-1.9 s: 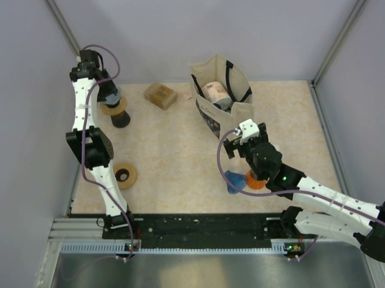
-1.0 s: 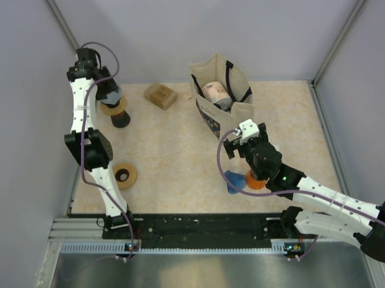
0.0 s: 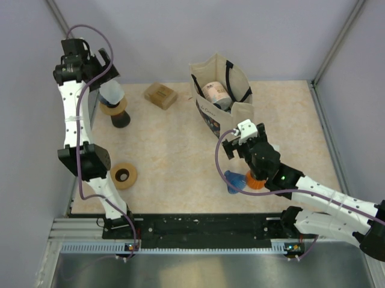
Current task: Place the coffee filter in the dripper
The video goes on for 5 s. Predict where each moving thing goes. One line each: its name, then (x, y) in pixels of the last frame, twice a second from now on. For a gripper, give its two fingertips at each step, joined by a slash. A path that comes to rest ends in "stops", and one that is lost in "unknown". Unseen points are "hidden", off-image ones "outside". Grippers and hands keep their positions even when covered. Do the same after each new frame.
robot's left gripper: (100, 86)/(118, 75) (103, 82)/(120, 71) (99, 92)/(115, 80) (103, 92)/(118, 81) (103, 89)/(119, 78) (134, 105)/(154, 100) (162, 146)/(179, 142) (196, 169)/(213, 173) (135, 168)/(152, 157) (120, 172)/(134, 160) (126, 170)/(133, 165)
robot's right gripper: (227, 139)/(249, 127) (227, 140)/(249, 129) (227, 141)/(249, 129) (227, 141)/(249, 129) (227, 140)/(249, 129) (238, 140)/(262, 133) (255, 155)/(278, 154) (251, 157)/(273, 154) (242, 155)/(264, 151) (237, 153)/(259, 147) (237, 152)/(259, 146)

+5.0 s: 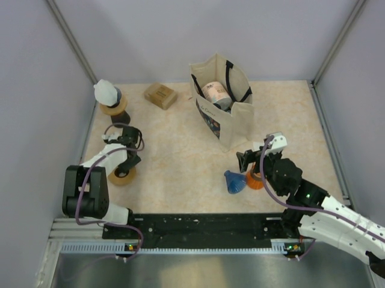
wooden ring holder: (122, 173) (137, 168) (178, 144) (199, 138) (217, 146) (238, 155) (259, 163) (262, 165) stops
robot's left gripper: (126, 171)/(133, 165) (142, 166)/(148, 160) (183, 142)/(186, 141) (203, 138)/(202, 142) (210, 151)/(213, 156) (247, 153)/(251, 161) (265, 159)/(267, 169) (261, 165)/(263, 174) (264, 171)/(264, 180) stops
robot's right gripper: (238, 152)/(259, 146) (237, 153)/(259, 147) (212, 164)/(226, 150) (217, 161)/(229, 141) (226, 143)/(241, 126) (275, 122)/(300, 126) (300, 123)/(323, 134) (300, 124)/(323, 135) (322, 128)/(342, 144) stops

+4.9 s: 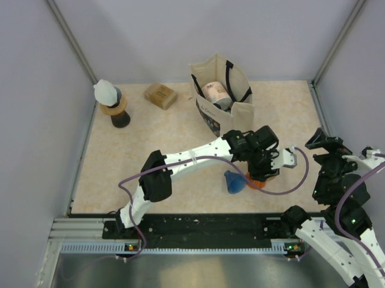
robot's left gripper: (264, 172)/(264, 181) (264, 170)/(264, 183) (265, 165)/(266, 186) (258, 160)/(259, 184) (212, 149)/(224, 170) (170, 144)/(189, 149) (170, 144)/(189, 148) (171, 145)/(190, 150) (174, 147)/(192, 152) (176, 148)/(194, 154) (177, 149)/(194, 154)
robot's right gripper: (321, 127)/(341, 143) (321, 127)/(340, 142) (319, 126)/(339, 142) (303, 122)/(327, 135) (260, 125)/(284, 124) (208, 195)/(221, 181) (219, 198)/(237, 193) (222, 183)/(234, 183) (225, 182)/(233, 183) (227, 180)/(232, 181) (228, 179)/(230, 179)

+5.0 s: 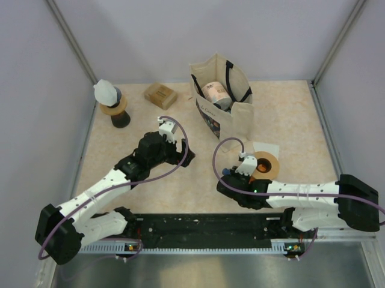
blue cone dripper: (233, 179) (225, 176) (230, 140) hidden hidden hidden hidden hidden hidden hidden hidden
robot's left gripper: (177, 149)/(194, 154) (177, 149)/(194, 154) (173, 144)/(191, 149) (174, 140)/(191, 145) stops
robot's right gripper: (228, 179)/(229, 179) (222, 177)/(223, 177) (223, 154)/(223, 153) (247, 154)/(247, 153) (263, 168)/(263, 168) (265, 166)/(266, 166) (269, 170)/(269, 170) (267, 171)/(267, 171) (267, 172)/(267, 171) (265, 179)/(267, 173) (264, 177)/(268, 167)

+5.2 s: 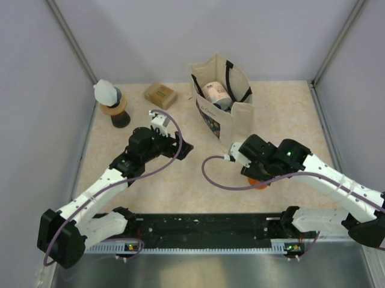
robot's right gripper: (264, 176)/(269, 163) (256, 162)/(272, 138) (280, 98)/(308, 101) (287, 138)/(305, 148) (278, 147)/(287, 153) (275, 152)/(282, 156) (274, 152)/(280, 154) (276, 152)/(278, 153) (278, 149)/(279, 149) (275, 139)/(285, 143) (266, 151)/(276, 153)

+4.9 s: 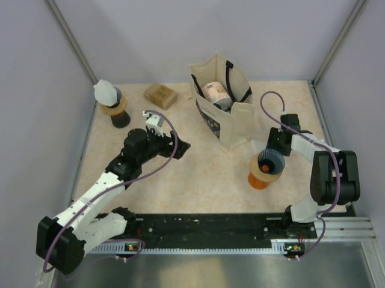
white paper coffee filter: (264, 149) (265, 147) (266, 146) (273, 136) (259, 122) (223, 126) (216, 132) (210, 137) (206, 141) (205, 141) (201, 139)
robot's left gripper: (173, 139)/(189, 144) (172, 140)/(189, 144) (172, 140)/(188, 144) (172, 140)/(188, 144) (181, 141)/(194, 148) (191, 143)/(200, 151) (199, 140)/(204, 148) (204, 136)/(207, 141) (205, 138)/(206, 139) (205, 137)/(205, 137) (196, 135)/(196, 135)
robot's right gripper: (267, 151)/(277, 153) (267, 149)/(276, 151) (271, 148)/(271, 148) (285, 132)/(285, 132) (276, 111)/(276, 111) (214, 128)/(214, 128) (212, 130)/(212, 130) (210, 134)/(210, 134) (210, 136)/(210, 136) (211, 138)/(215, 137) (208, 154)/(219, 137)

